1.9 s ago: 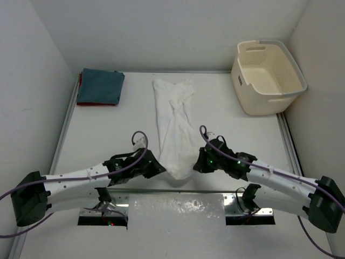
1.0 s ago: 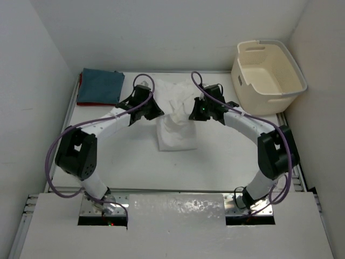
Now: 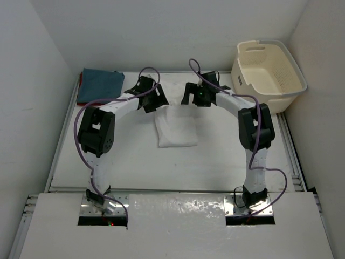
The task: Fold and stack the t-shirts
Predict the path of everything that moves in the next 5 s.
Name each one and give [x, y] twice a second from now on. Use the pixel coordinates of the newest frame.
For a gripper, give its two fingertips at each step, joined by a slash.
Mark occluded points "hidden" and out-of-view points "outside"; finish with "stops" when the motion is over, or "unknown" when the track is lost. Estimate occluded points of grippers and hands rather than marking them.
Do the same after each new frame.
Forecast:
white t-shirt: [176, 114] [176, 114] [176, 114] [176, 114] [176, 114] [176, 114] [176, 114] [176, 114] [179, 121] [180, 127] [180, 123]
left gripper: [156, 110]/[169, 104] [149, 108]/[163, 102] [132, 118]/[145, 110] [139, 127]/[154, 121] [146, 138]/[162, 134] [156, 146]/[163, 145] [159, 146]/[163, 145] [161, 147]/[162, 146] [165, 150]/[167, 149] [165, 143]/[166, 142] [163, 117]/[164, 116]
right gripper: [196, 105]/[181, 104] [191, 112]/[176, 112] [169, 113]/[157, 111] [181, 99]/[166, 97] [201, 113]/[185, 112] [206, 145]/[190, 144] [197, 146]/[190, 144] [193, 145]/[191, 144] [198, 152]/[197, 151] [202, 144]/[201, 143] [199, 119]/[198, 118]

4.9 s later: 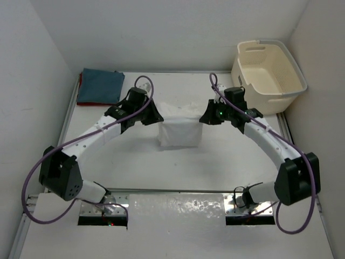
white t-shirt: [180, 124] [178, 118] [177, 115] [179, 114] [179, 114] [178, 116] [177, 117] stops
left gripper: [163, 121]/[164, 120] [162, 99]/[163, 97] [163, 96]/[164, 96] [162, 98]/[171, 96] [169, 106]/[182, 102] [169, 120]/[183, 114] [164, 120]/[178, 115] [159, 110]/[175, 105] [155, 105]/[171, 100] [152, 100]/[167, 95] [148, 111]/[164, 107]
right gripper: [200, 122]/[199, 121] [197, 105]/[196, 104] [195, 100]/[194, 99] [200, 102]/[191, 99] [197, 110]/[184, 107] [190, 123]/[180, 119] [196, 122]/[184, 119] [199, 111]/[185, 110] [197, 106]/[183, 104] [195, 100]/[181, 98] [205, 110]/[189, 110]

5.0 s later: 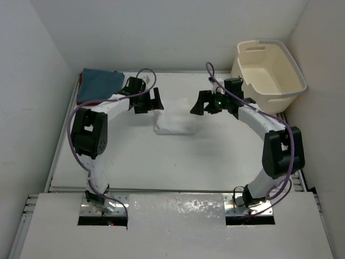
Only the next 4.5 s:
white t-shirt: [175, 117] [177, 117] [172, 113] [155, 104] [129, 90] [113, 82] [107, 80] [101, 82] stops
left gripper: [148, 112]/[164, 109] [162, 113]/[168, 113] [161, 107]/[163, 107] [147, 96]/[148, 96] [125, 82]/[127, 82] [108, 75]/[110, 75] [99, 74]/[101, 74] [88, 78]/[92, 77] [82, 73]/[94, 72] [94, 86]/[109, 79]
right gripper: [206, 112]/[190, 112] [209, 124]/[199, 119] [212, 128]/[205, 122] [214, 129]/[209, 122] [215, 130]/[210, 123] [215, 130]/[211, 124] [215, 131]/[211, 125] [214, 129]/[209, 124] [215, 128]/[209, 124] [230, 131]/[219, 129]

